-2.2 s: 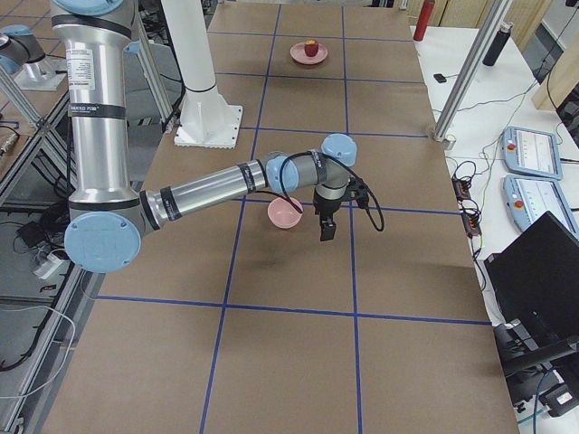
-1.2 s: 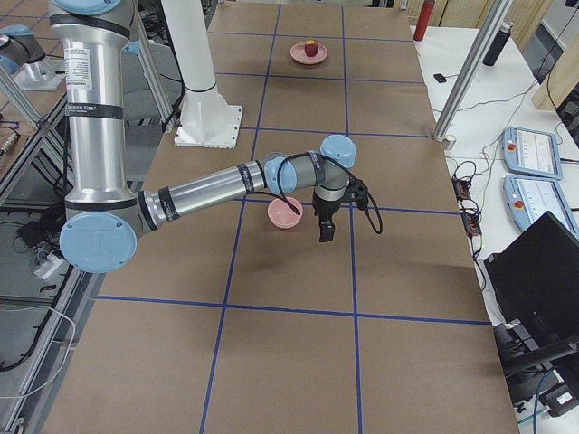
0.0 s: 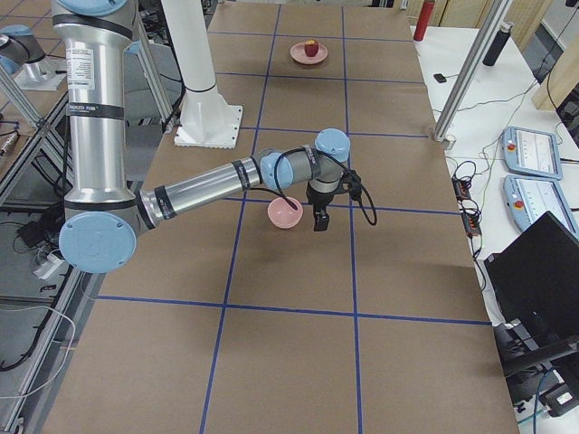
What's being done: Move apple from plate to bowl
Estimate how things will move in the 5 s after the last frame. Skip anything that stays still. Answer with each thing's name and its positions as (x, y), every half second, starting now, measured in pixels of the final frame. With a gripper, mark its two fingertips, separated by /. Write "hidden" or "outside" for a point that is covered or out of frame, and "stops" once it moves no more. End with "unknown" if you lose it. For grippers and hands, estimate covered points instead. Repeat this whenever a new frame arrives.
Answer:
pink bowl: (285, 212) (285, 212) (285, 212) (291, 204) (304, 188) (316, 173) (345, 143) (353, 128) (349, 122) hidden hidden
robot's left gripper: outside/(317, 2) outside/(317, 2) outside/(318, 2) outside/(318, 1) outside/(318, 1) outside/(318, 1) outside/(318, 2) outside/(317, 3) (319, 2)/(316, 8) (315, 11)/(312, 18) (315, 20)/(312, 28)
robot's right gripper: (311, 205)/(316, 229) (299, 210)/(306, 233) (291, 214)/(296, 237) (286, 217)/(290, 236) (286, 225)/(287, 227) (306, 195)/(306, 195) (343, 151)/(343, 151) (348, 129)/(348, 129) (342, 128)/(342, 128) (345, 126)/(341, 132) (350, 130)/(342, 149)

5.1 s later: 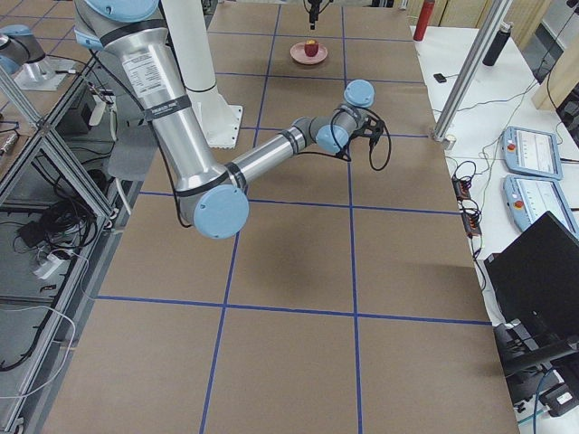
red and yellow apple: (311, 48) (311, 48) (311, 48) (310, 49) (311, 52) (320, 65) (330, 82) (343, 107) (348, 118) stops
robot's left gripper: (315, 22)/(312, 30) (314, 39)/(312, 47) (313, 42)/(310, 51) (312, 44)/(309, 52) (310, 47)/(307, 53) (319, 54)/(319, 60) (328, 75)/(330, 84) (345, 107)/(349, 117) (347, 114)/(350, 125) stops
robot's right gripper: (348, 136)/(340, 156) (333, 172)/(329, 195) (331, 175)/(327, 199) (330, 178)/(326, 201) (330, 178)/(326, 201) (334, 182)/(331, 207) (332, 190)/(330, 215) (331, 193)/(328, 218) stops

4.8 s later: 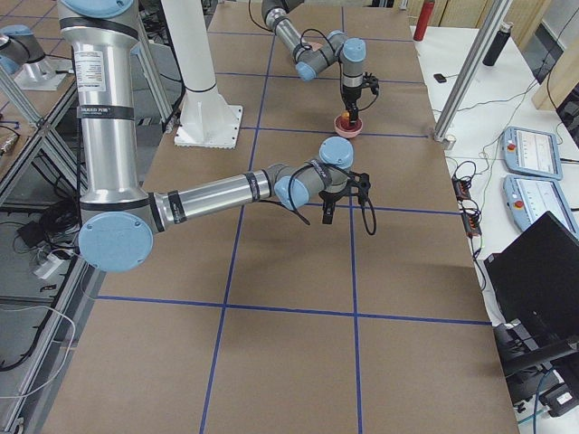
robot's left gripper: (346, 115)/(350, 126) (345, 115)/(349, 127) (345, 110)/(349, 122) (332, 63)/(331, 74) (330, 20)/(324, 30) (332, 6)/(327, 14) stops
robot's right gripper: (330, 195)/(327, 219) (329, 195)/(327, 220) (330, 195)/(327, 219) (332, 198)/(330, 224) (336, 207)/(337, 234) (336, 205)/(338, 232) (334, 212)/(336, 239) (330, 217)/(335, 243) stops

